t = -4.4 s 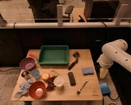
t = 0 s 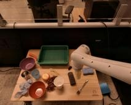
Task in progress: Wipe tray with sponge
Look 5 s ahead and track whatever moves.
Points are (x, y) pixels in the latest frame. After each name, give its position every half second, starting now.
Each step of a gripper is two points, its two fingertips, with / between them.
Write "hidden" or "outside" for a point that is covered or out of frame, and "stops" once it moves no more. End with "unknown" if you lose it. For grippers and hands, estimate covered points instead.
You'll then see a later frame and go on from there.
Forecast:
blue sponge: (88, 71) (88, 71) (88, 71) (88, 71) (87, 70) (86, 69) (86, 68) (85, 67) (84, 66) (84, 66) (83, 65)
robot's right gripper: (77, 77)/(70, 65) (82, 76)/(76, 63) (85, 73)/(80, 61) (87, 72)/(82, 60) (90, 73)/(85, 62) (91, 75)/(86, 63) (90, 76)/(85, 64) (89, 76)/(84, 65) (87, 74)/(85, 68) (86, 69)/(86, 68) (84, 66)/(83, 65)

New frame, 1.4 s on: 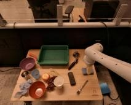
blue sponge: (88, 71) (87, 70) (86, 69) (86, 69) (85, 68) (84, 67) (84, 66) (83, 65) (82, 64) (81, 63) (79, 61)
robot's right gripper: (87, 72)/(82, 60) (89, 73)/(84, 61) (91, 74)/(86, 63) (90, 75)/(85, 64) (89, 76)/(84, 65) (88, 74)/(85, 67) (86, 70)/(86, 69) (84, 67)/(84, 66) (82, 63)/(81, 62) (78, 61)/(78, 60) (76, 58)/(75, 57)

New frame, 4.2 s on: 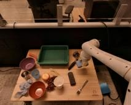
blue sponge: (82, 64) (80, 62) (78, 61) (76, 59) (74, 58) (72, 56) (70, 55) (68, 53) (66, 52) (64, 50) (62, 49)
robot's right gripper: (81, 63)/(80, 62) (78, 60)/(77, 59) (75, 57)/(74, 56) (72, 55)/(71, 54) (70, 53)/(70, 52) (69, 52)/(69, 51) (68, 50)/(67, 49) (66, 49)/(65, 49) (64, 49)/(63, 48) (62, 48)/(61, 47) (60, 48)/(60, 47)

